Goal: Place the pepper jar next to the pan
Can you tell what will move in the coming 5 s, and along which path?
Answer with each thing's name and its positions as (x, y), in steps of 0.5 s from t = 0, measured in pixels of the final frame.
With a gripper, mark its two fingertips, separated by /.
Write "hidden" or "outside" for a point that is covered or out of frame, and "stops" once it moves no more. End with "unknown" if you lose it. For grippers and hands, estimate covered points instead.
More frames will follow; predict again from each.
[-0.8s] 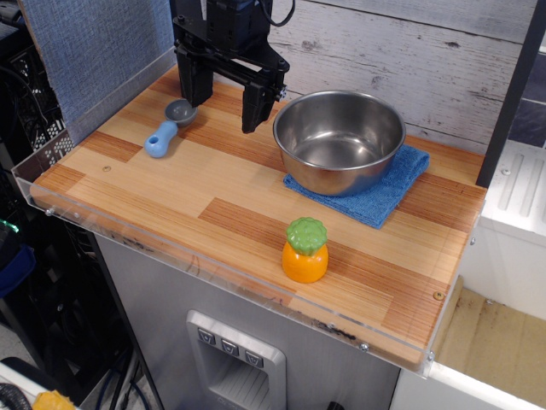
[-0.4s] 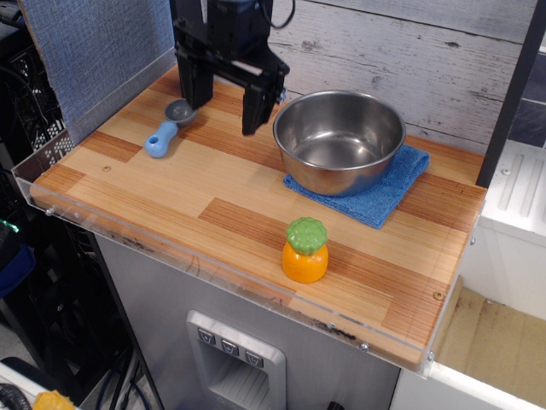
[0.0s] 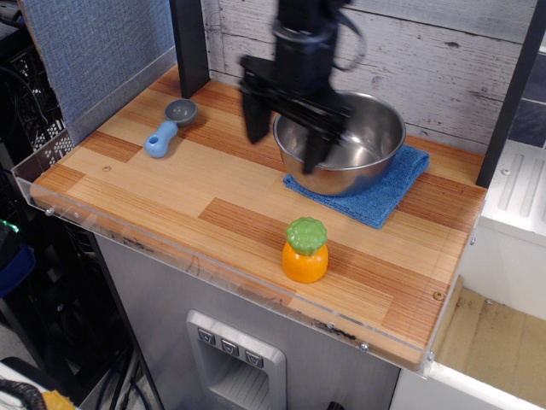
orange pepper jar with green top: (305, 252) (305, 252) (305, 252) (305, 252) (305, 264) (306, 267) (306, 265) (285, 228) (229, 158) (209, 123) (231, 121)
black robot gripper: (257, 141)/(310, 171) (306, 174)/(358, 212) (314, 212)/(360, 252) (309, 232)/(349, 274) (295, 234)/(335, 282) (287, 240)/(327, 294) (288, 247)/(321, 291) (269, 218)/(300, 250) (212, 154)/(245, 175) (191, 120)/(223, 137) (215, 118)/(246, 134)

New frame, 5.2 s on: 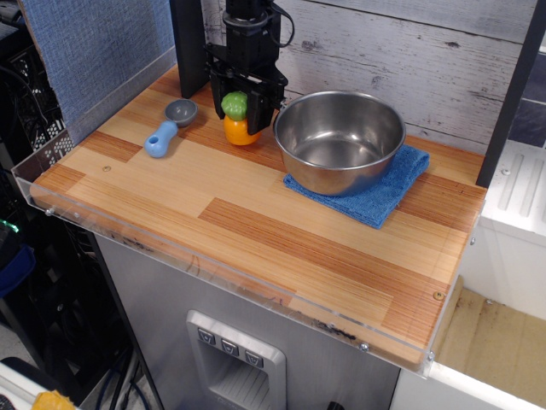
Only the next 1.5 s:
orange pepper jar with green top: (240, 120) (237, 130) (235, 136) (235, 136)
black robot gripper: (225, 118)/(255, 133) (219, 116)/(255, 135) (217, 112)/(257, 134) (220, 103)/(263, 128)

